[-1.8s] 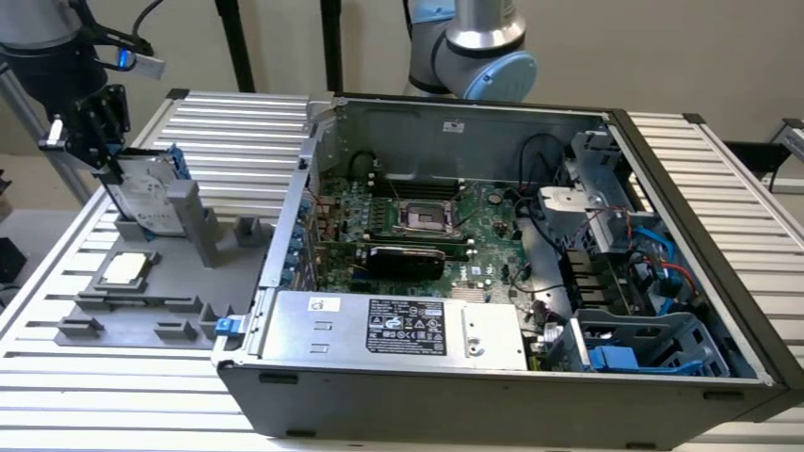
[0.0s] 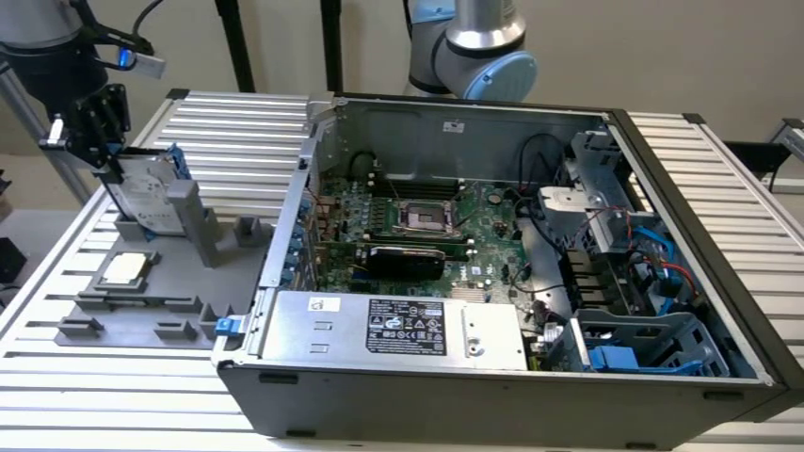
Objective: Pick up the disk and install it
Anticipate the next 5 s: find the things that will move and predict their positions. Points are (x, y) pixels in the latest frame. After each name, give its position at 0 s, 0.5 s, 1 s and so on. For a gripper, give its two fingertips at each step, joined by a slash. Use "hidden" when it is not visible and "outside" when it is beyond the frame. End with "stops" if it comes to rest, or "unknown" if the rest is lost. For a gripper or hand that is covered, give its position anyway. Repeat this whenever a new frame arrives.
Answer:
hard disk in blue caddy: (155, 193) (154, 192) (153, 190) (151, 186) (145, 172) (139, 158) (140, 142) (145, 126) (150, 110) (157, 93) (171, 74)
gripper: (125, 170)/(117, 182) (125, 170)/(117, 182) (125, 170)/(117, 181) (121, 163)/(113, 174) (114, 149)/(105, 160) (107, 133)/(97, 145) (102, 118)/(92, 129) (105, 100)/(95, 112) (112, 82)/(103, 93) (124, 63)/(114, 74) (136, 43)/(126, 53)

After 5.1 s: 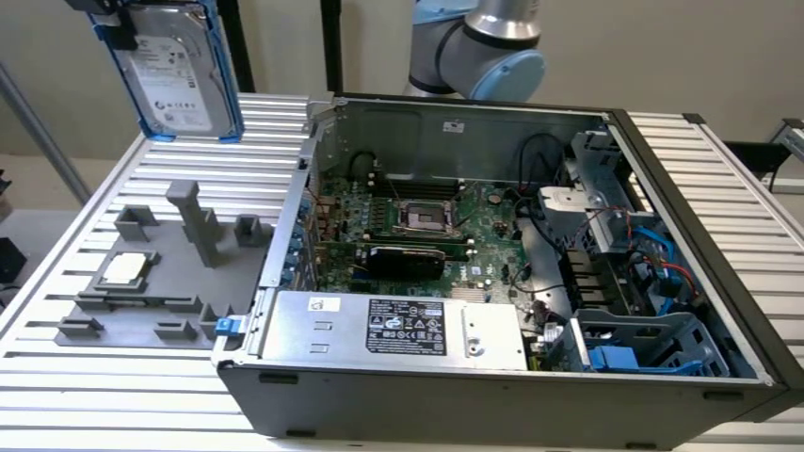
hard disk in blue caddy: (173, 70) (191, 63) (210, 59) (231, 60) (251, 62) (274, 65) (297, 68) (320, 71) (344, 74) (367, 77) (392, 82)
gripper: (138, 39)/(129, 49) (153, 25)/(144, 35) (172, 18)/(164, 28) (195, 19)/(187, 29) (217, 22)/(210, 32) (240, 25)/(234, 35) (263, 28)/(258, 39) (287, 31)/(282, 42) (310, 35)/(307, 46) (333, 40)/(330, 51) (357, 45)/(356, 57)

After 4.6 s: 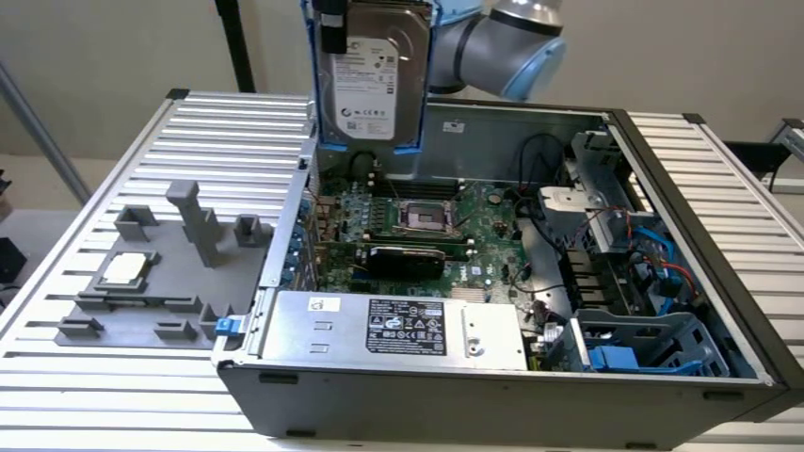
hard disk in blue caddy: (372, 78) (397, 83) (422, 88) (447, 93) (473, 99) (498, 105) (524, 111) (541, 119) (554, 128) (567, 138) (582, 149)
gripper: (338, 41)/(335, 52) (362, 46)/(361, 58) (386, 51)/(386, 63) (411, 57)/(412, 69) (437, 62)/(439, 75) (464, 68)/(467, 81) (490, 74)/(494, 87) (504, 81)/(510, 96) (514, 90)/(520, 105) (526, 100)/(533, 117) (541, 110)/(549, 128)

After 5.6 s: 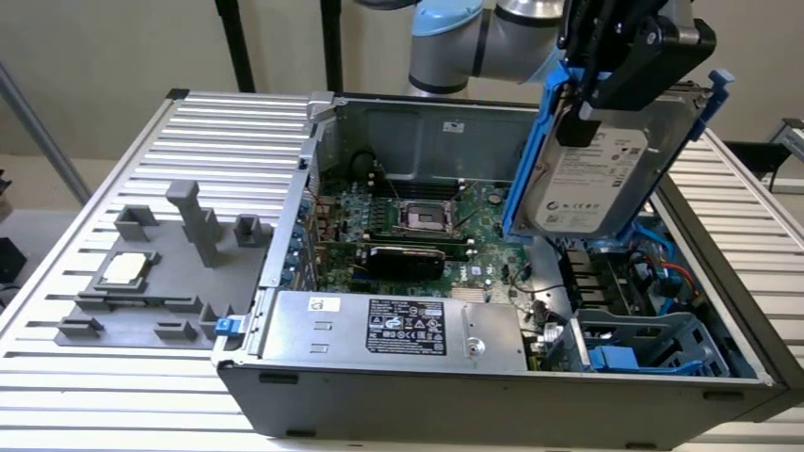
hard disk in blue caddy: (602, 162) (616, 174) (630, 187) (644, 201) (662, 209) (685, 214) (712, 216) (725, 217) stops
gripper: (562, 123)/(571, 142) (575, 135)/(585, 156) (586, 149)/(597, 171) (598, 163)/(611, 187) (615, 173)/(629, 198) (643, 176)/(659, 201) (677, 178)/(695, 203) (701, 179)/(721, 204) stops

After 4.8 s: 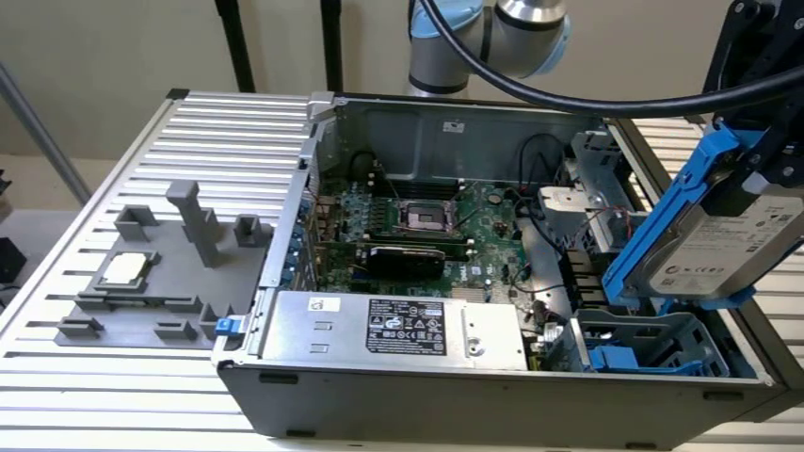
hard disk in blue caddy: (727, 220) (727, 220) (726, 222) (719, 229) (707, 239) (703, 245) (700, 249) (698, 253) (696, 258) (697, 262) (697, 266)
gripper: (701, 182)/(720, 208) (701, 182)/(720, 208) (700, 183)/(719, 208) (696, 190)/(715, 215) (686, 200)/(704, 225) (675, 210)/(692, 235) (674, 213)/(690, 238) (674, 214)/(689, 240) (674, 218)/(690, 243) (675, 222)/(691, 247) (676, 226)/(692, 252)

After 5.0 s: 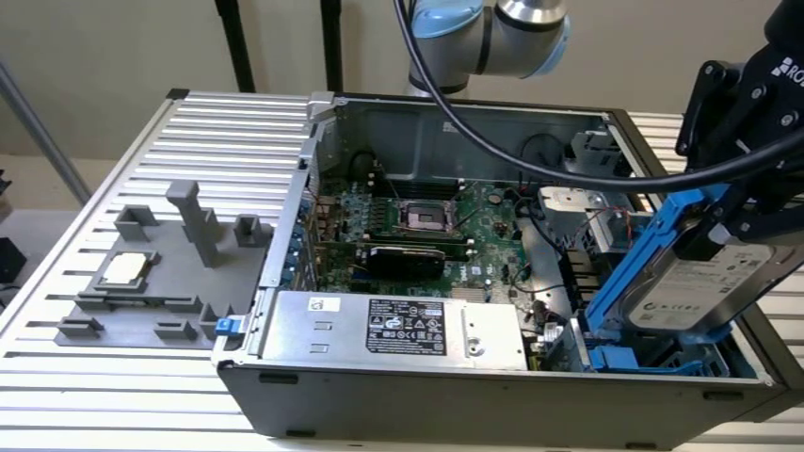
hard disk in blue caddy: (697, 266) (695, 270) (693, 273) (690, 276) (688, 278) (685, 281) (684, 282) (682, 282) (679, 281) stops
gripper: (676, 226)/(692, 252) (675, 230)/(690, 256) (673, 233)/(688, 259) (670, 236)/(686, 262) (668, 239)/(683, 264) (667, 241)/(682, 267) (665, 242)/(680, 268) (663, 242)/(678, 268) stops

